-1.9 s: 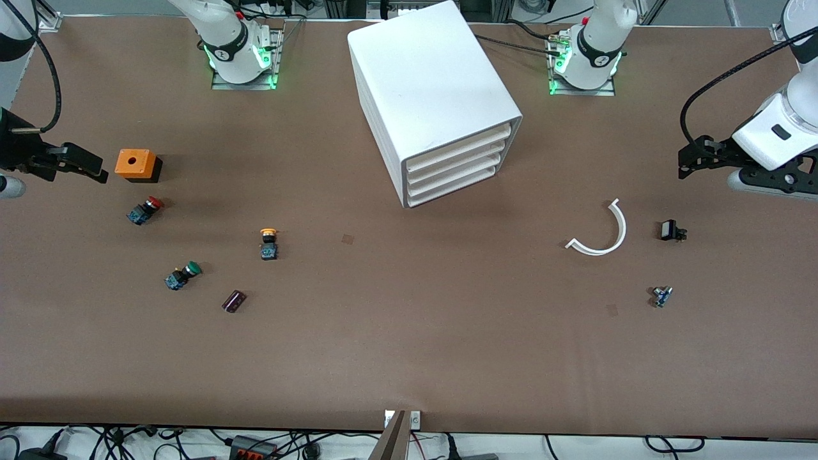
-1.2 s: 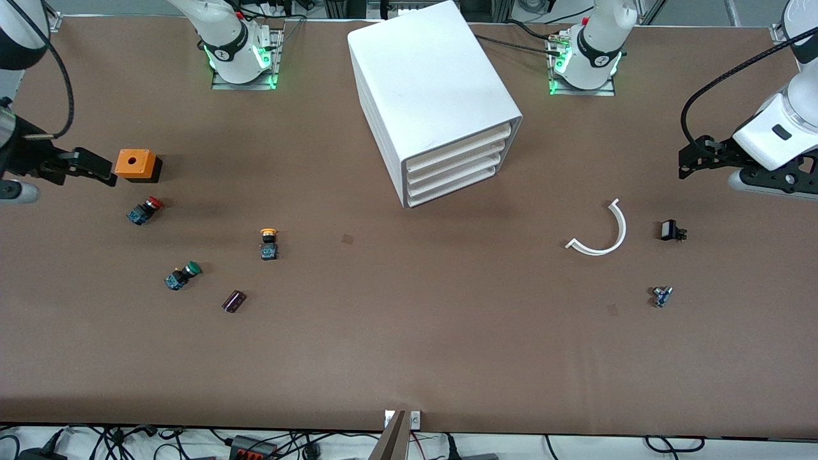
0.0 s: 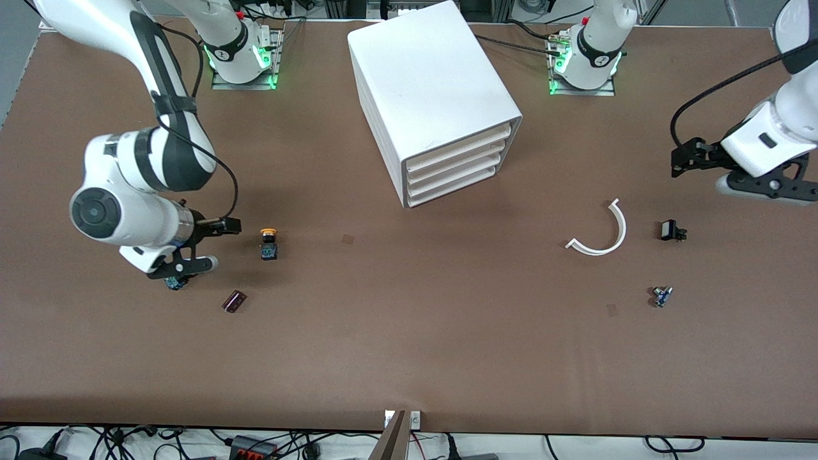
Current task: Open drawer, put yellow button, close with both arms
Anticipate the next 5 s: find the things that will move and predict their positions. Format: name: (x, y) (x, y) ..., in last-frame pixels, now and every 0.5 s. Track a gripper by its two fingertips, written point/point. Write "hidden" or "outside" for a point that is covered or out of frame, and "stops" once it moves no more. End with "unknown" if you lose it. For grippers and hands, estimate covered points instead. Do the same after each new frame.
yellow button: (268, 244) (268, 244) (268, 244) (268, 244) (268, 244) (274, 244) (297, 246) (319, 248) (383, 216) (443, 187) (459, 182)
white drawer: (444, 105) (444, 105) (444, 105) (444, 105) (444, 105) (446, 110) (455, 132) (464, 154) stops
robot's left gripper: (674, 174)/(724, 181) (594, 178)/(635, 191) (519, 169)/(537, 190) (479, 146)/(481, 162) (470, 140)/(470, 148) (473, 149)/(472, 152) (485, 183)/(484, 186) (490, 194)/(490, 197) (508, 200)/(511, 208) (561, 205)/(584, 211) (590, 219)/(621, 215)
robot's right gripper: (198, 236)/(235, 231) (232, 252)/(266, 246) (249, 251)/(281, 244) (249, 249)/(281, 242) (254, 248)/(278, 243) (259, 254)/(274, 251) (249, 272)/(265, 268) (297, 255)/(315, 246) (371, 218)/(389, 208) (438, 186)/(455, 178) (452, 183)/(468, 176)

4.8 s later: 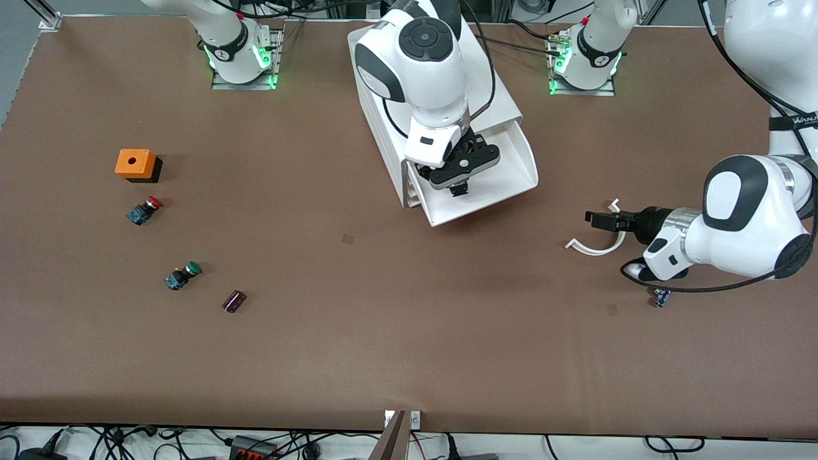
yellow button: (458, 183) (462, 181) (466, 180) (469, 178) (468, 176) (464, 167) (451, 142) hidden hidden hidden hidden
white drawer: (467, 160) (467, 160) (467, 160) (467, 160) (467, 160) (463, 152) (451, 123) (446, 111) stops
robot's left gripper: (586, 215)/(617, 215) (596, 220)/(629, 216) (597, 221)/(630, 215) (577, 226)/(612, 214) (513, 227)/(546, 210) (484, 210)/(517, 196) (463, 175)/(498, 165) (457, 167)/(491, 157) (457, 163)/(491, 153) (479, 184)/(515, 172) (552, 210)/(596, 203)
robot's right gripper: (448, 185)/(464, 177) (457, 179)/(473, 172) (454, 182)/(477, 171) (413, 193)/(455, 179) (263, 253)/(310, 253) (170, 265)/(215, 272) (133, 260)/(176, 270) (55, 228)/(100, 238) (26, 211)/(77, 215) (40, 196)/(88, 200) (48, 185)/(97, 187)

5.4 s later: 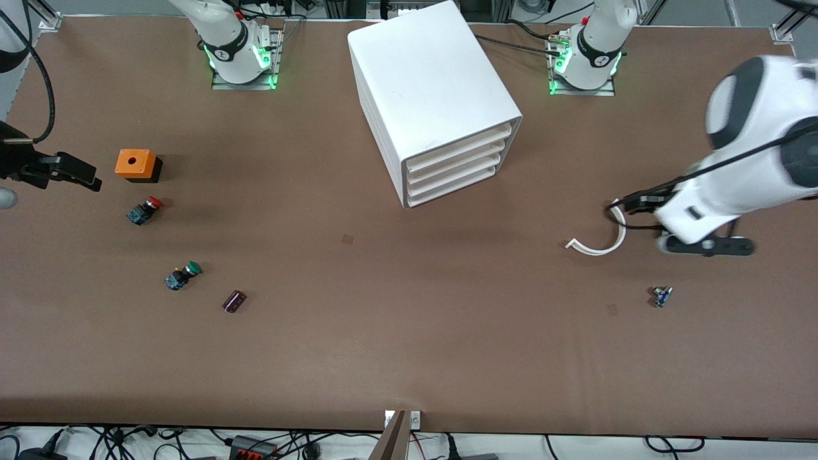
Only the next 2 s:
robot's left gripper: (630, 209)/(678, 211) (693, 186)/(746, 193) (687, 167)/(737, 173) stops

